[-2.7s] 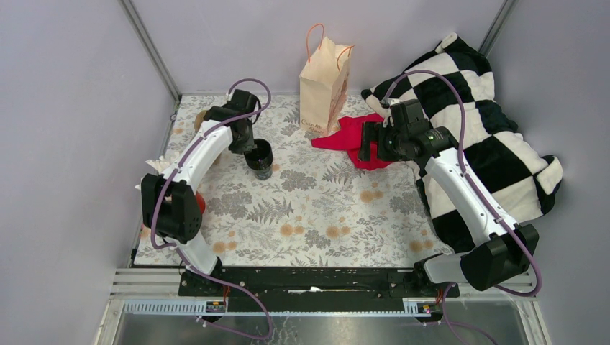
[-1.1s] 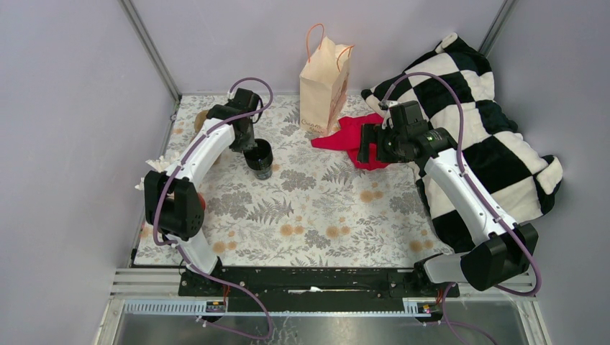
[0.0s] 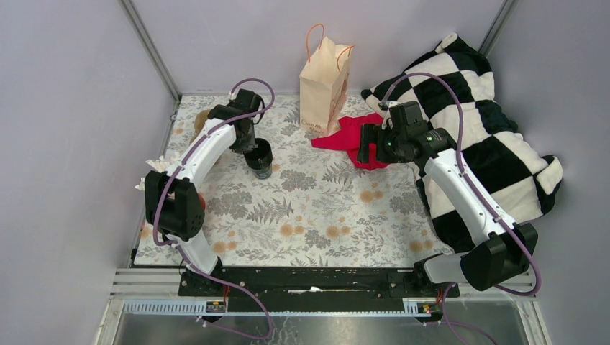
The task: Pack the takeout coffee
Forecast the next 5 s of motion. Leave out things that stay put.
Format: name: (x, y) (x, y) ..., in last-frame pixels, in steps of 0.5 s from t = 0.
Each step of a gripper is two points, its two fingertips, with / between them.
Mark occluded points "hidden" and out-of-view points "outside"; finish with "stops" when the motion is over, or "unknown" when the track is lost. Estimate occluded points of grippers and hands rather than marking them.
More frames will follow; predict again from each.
robot's left gripper: (241, 152)/(243, 152) (241, 149)/(243, 149) (242, 150)/(242, 150) (241, 150)/(241, 150) (242, 147)/(242, 147) (242, 144)/(242, 144) (239, 139)/(239, 139) (237, 132)/(237, 132) (235, 139)/(242, 138) (240, 149)/(245, 149) (240, 150)/(244, 150)

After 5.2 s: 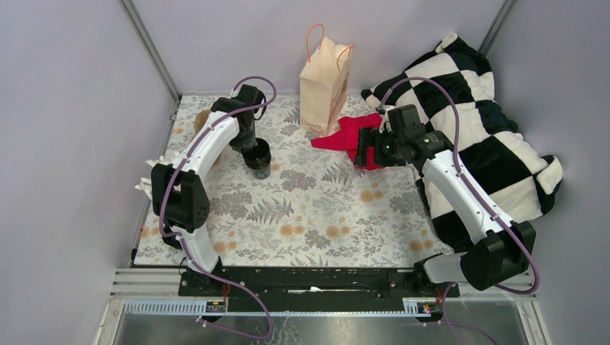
dark translucent coffee cup: (256, 156) (257, 156) (257, 156) (253, 154) (248, 146) (257, 132) (313, 200) stops
robot's left gripper: (240, 151)/(243, 151) (242, 151)/(242, 150) (242, 150)/(242, 150) (238, 147)/(238, 147) (234, 146)/(234, 146) (239, 123)/(239, 123) (300, 194)/(300, 194) (303, 195)/(303, 195) (285, 191)/(301, 196) (221, 186)/(241, 176) (193, 217)/(204, 199)
robot's right gripper: (355, 162)/(380, 162) (355, 163)/(380, 162) (355, 163)/(380, 162) (354, 163)/(380, 162) (354, 163)/(380, 162) (354, 163)/(380, 162) (357, 162)/(383, 162) (357, 164)/(383, 164) (357, 164)/(383, 164) (357, 171)/(382, 170) (343, 182)/(368, 179)

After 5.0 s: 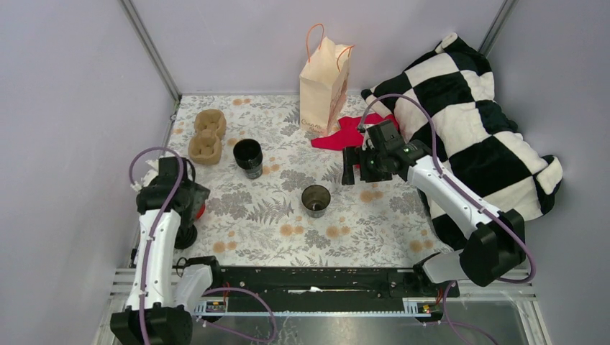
robot's left gripper: (194, 217)/(204, 198) (189, 245)/(190, 225) (176, 246)/(172, 227) (182, 245)/(179, 227) (184, 246)/(183, 232) (184, 244)/(183, 233) (184, 242)/(183, 237) (181, 239)/(181, 236) (187, 244)/(186, 234) stops

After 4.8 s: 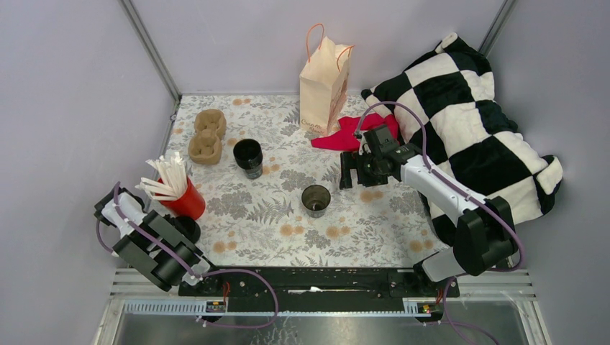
black cup lid: (184, 230) (186, 227) (180, 224) (164, 216) (191, 176) (258, 121) (300, 118) (310, 141) (310, 163) (307, 174) (306, 179)
robot's left gripper: (188, 243)/(187, 237) (185, 238)/(184, 237) (179, 237)/(179, 236) (174, 234)/(173, 233) (139, 186)/(139, 185) (233, 108)/(233, 108) (292, 122)/(293, 122) (303, 145)/(304, 145) (299, 169)/(300, 169) (296, 179)/(297, 178) (292, 185)/(292, 185)
robot's right gripper: (341, 186)/(365, 184) (341, 187)/(364, 184) (341, 186)/(364, 184) (340, 186)/(364, 184) (340, 185)/(364, 181) (342, 174)/(367, 169) (338, 155)/(362, 150) (323, 140)/(345, 136) (331, 183)/(339, 159) (314, 201)/(306, 179) (312, 209)/(303, 194)

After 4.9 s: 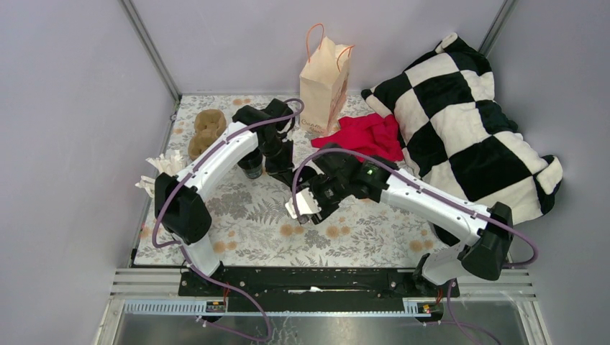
black cup lid: (306, 178) (304, 180) (303, 181) (301, 182) (305, 188) (324, 151) (325, 142) stops
robot's left gripper: (292, 184)/(293, 184) (292, 188)/(293, 188) (292, 187)/(293, 187) (291, 187)/(292, 187) (278, 172)/(299, 170) (252, 144)/(278, 135) (276, 142)/(299, 135) (306, 149)/(332, 147) (311, 145)/(335, 143) stops
robot's right gripper: (313, 209)/(304, 194) (309, 202)/(303, 192) (307, 200)/(304, 196) (306, 199)/(304, 196) (307, 205)/(305, 201) (311, 154)/(312, 152) (323, 129)/(322, 132) stops

